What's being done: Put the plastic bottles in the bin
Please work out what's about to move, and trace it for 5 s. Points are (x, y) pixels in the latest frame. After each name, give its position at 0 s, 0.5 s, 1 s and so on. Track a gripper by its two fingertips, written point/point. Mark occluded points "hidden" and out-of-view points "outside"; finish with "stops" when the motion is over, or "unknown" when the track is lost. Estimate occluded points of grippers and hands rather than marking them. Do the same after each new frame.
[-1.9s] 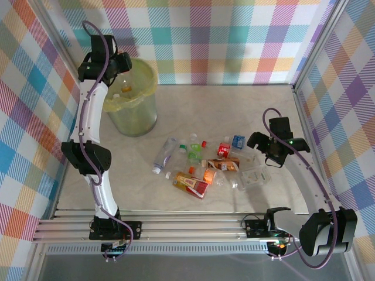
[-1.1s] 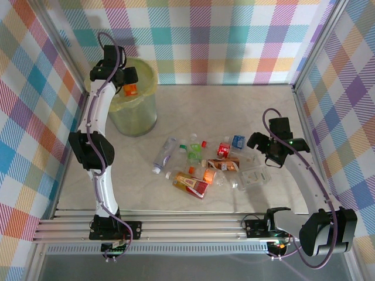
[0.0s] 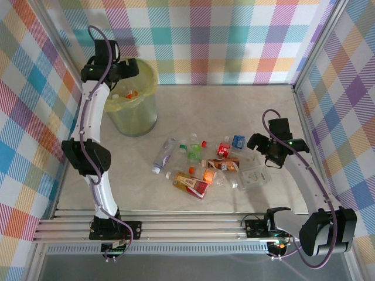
robot's left gripper: (109, 72)/(131, 67) (99, 56)/(124, 51) (109, 81)/(133, 75) (130, 108)/(152, 105) (154, 141)/(175, 143) (149, 152)/(171, 154) (149, 150)/(168, 151) (153, 154)/(169, 154) (150, 154)/(166, 153) (150, 154)/(164, 153) (150, 154)/(160, 153)

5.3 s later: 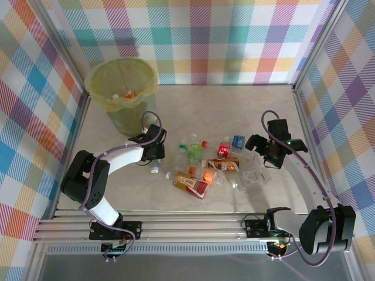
yellow-lined bin: (122, 97) (122, 97) (122, 97) (122, 97) (122, 97) (122, 97) (122, 97) (122, 97) (129, 100) (140, 103) (143, 105)
clear bottle with purple label: (157, 153) (159, 149) (168, 139) (155, 117) (140, 93) (126, 69) hidden hidden hidden hidden hidden
robot's left gripper: (150, 153)/(159, 152) (153, 147)/(163, 147) (165, 136)/(175, 137) (166, 106)/(177, 107) (135, 71)/(147, 70) (119, 66)/(130, 64) (121, 83)/(132, 82) (129, 93)/(139, 92) (141, 99)/(152, 97) (154, 104)/(166, 102) (143, 103)/(163, 101)

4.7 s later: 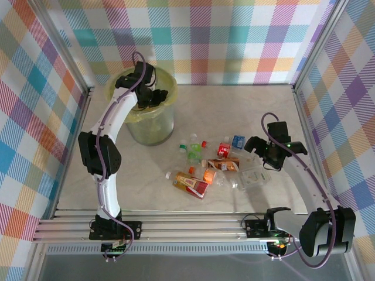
red and gold bottle: (189, 184) (189, 184) (189, 184) (189, 184) (189, 184) (189, 184) (187, 185) (185, 175) (184, 148) (188, 127) (186, 127)
robot's left gripper: (150, 105)/(166, 102) (137, 96)/(158, 93) (125, 101)/(148, 95) (99, 119)/(121, 108) (85, 125)/(107, 110) (85, 126)/(108, 111) (86, 127)/(109, 112) (88, 126)/(111, 112) (113, 120)/(134, 110) (159, 109)/(171, 106) (176, 103)/(186, 103)
robot's right gripper: (250, 147)/(268, 159) (250, 147)/(269, 159) (235, 147)/(255, 151) (193, 189)/(209, 174) (190, 197)/(201, 178) (188, 196)/(197, 178) (186, 195)/(193, 180) (182, 186)/(188, 174) (185, 149)/(196, 140) (186, 137)/(197, 129) (183, 139)/(194, 131)

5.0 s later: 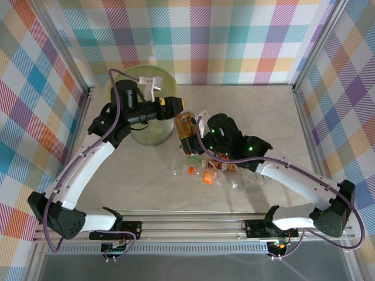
red and gold bottle: (186, 127) (186, 126) (176, 106) (146, 79) (137, 83) (140, 99) (140, 102) stops
robot's left gripper: (175, 103)/(185, 103) (181, 103)/(184, 103) (171, 89)/(175, 89) (127, 51)/(133, 50) (125, 60)/(131, 59) (130, 77)/(141, 78) (126, 76)/(147, 78) (122, 79)/(145, 77) (140, 97)/(161, 95) (144, 101)/(165, 100) (144, 102)/(165, 102)
robot's right gripper: (183, 138)/(194, 131) (183, 138)/(194, 130) (180, 138)/(200, 126) (210, 126)/(233, 127) (254, 148)/(273, 162) (258, 168)/(275, 185) (257, 170)/(272, 187) (254, 170)/(268, 188) (251, 166)/(265, 183) stops

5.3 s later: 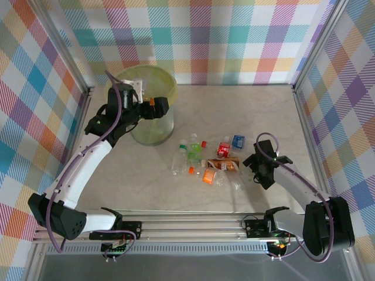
square clear bottle: (252, 177) (250, 170) (249, 162) (245, 150) (238, 133) (232, 124) (225, 120) (212, 112) (161, 74) (146, 76) (142, 87)
robot's left gripper: (144, 102)/(165, 102) (145, 103)/(166, 102) (159, 110)/(179, 111) (191, 129)/(208, 135) (210, 133)/(227, 140) (219, 131)/(231, 136) (220, 130)/(229, 133) (201, 120)/(212, 123) (150, 83)/(162, 83) (136, 85)/(149, 85) (133, 92)/(146, 92)
robot's right gripper: (249, 165)/(263, 180) (254, 167)/(266, 181) (253, 152)/(264, 165) (242, 127)/(252, 138) (236, 118)/(245, 128) (230, 117)/(239, 127) (229, 114)/(239, 126) (238, 105)/(251, 116) (245, 112)/(261, 124) (242, 117)/(259, 128) (228, 127)/(246, 132)

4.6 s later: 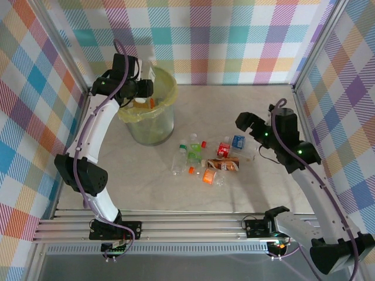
square clear bottle: (144, 80) (142, 90) (152, 98) (155, 99) stops
orange-label bottle with orange cap: (207, 175) (207, 175) (207, 175) (207, 175) (207, 175) (207, 176) (205, 177) (203, 178) (200, 170) (193, 147) (187, 133)
robot's left gripper: (136, 87)/(148, 87) (132, 92)/(147, 93) (126, 91)/(149, 92) (117, 101)/(140, 96) (115, 105)/(137, 97) (114, 106)/(136, 98) (113, 106)/(136, 98) (113, 106)/(135, 98) (115, 106)/(137, 98) (138, 108)/(155, 105) (172, 117)/(183, 120)
robot's right gripper: (240, 118)/(257, 129) (225, 129)/(243, 134) (211, 150)/(229, 148) (205, 173)/(220, 165) (208, 179)/(223, 169) (205, 181)/(219, 170) (205, 188)/(217, 177) (206, 190)/(215, 182) (202, 181)/(211, 173) (193, 157)/(202, 149) (182, 144)/(191, 137)

